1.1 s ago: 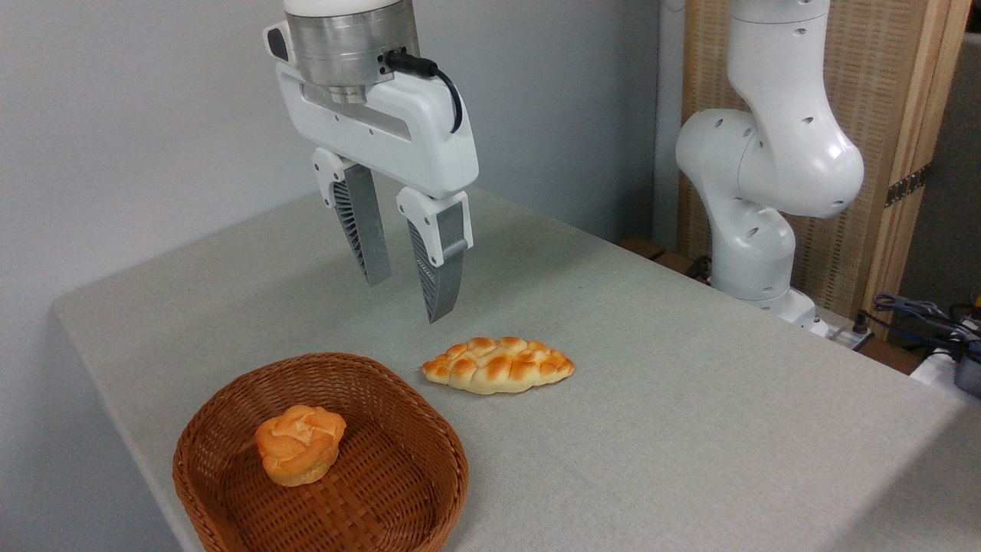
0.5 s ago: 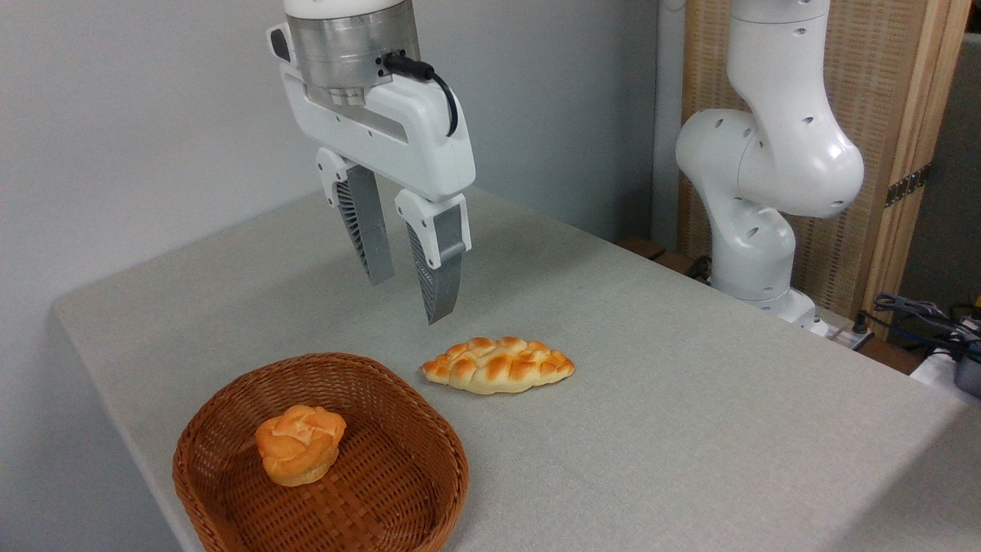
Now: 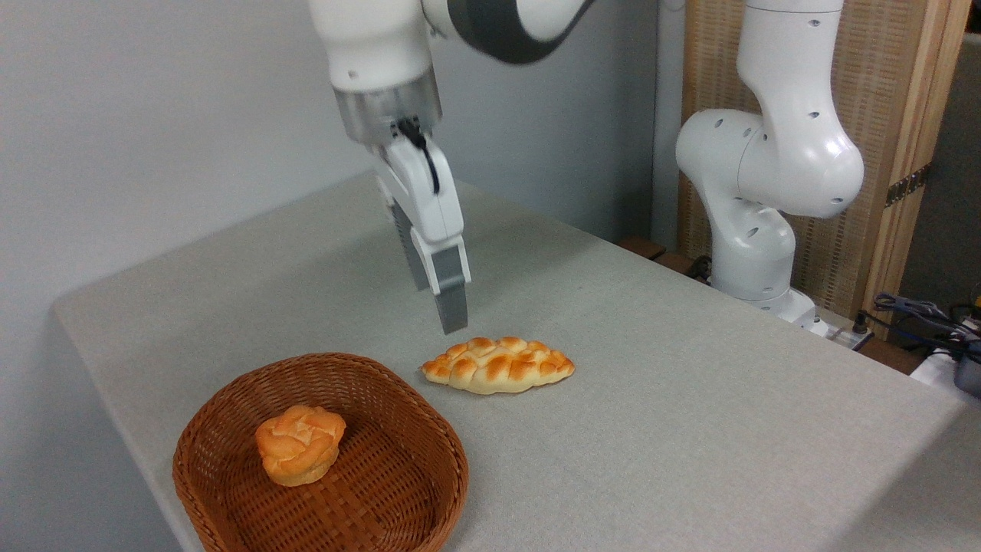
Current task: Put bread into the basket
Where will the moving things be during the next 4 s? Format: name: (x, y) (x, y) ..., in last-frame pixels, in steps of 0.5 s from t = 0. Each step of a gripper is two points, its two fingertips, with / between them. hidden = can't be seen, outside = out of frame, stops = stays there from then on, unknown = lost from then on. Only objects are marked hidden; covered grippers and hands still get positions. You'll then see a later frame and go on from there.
long braided bread loaf: (498, 365) (499, 365) (499, 366) (500, 366) (500, 342) (446, 333) (328, 449) (350, 472) (371, 495)
robot gripper: (428, 287)/(455, 330) (450, 307)/(470, 345) (472, 327)/(484, 361) (494, 347)/(498, 377) (492, 322)/(495, 347) (449, 313)/(454, 336) (323, 419)/(354, 440) (318, 422)/(365, 451) (312, 426)/(376, 461)

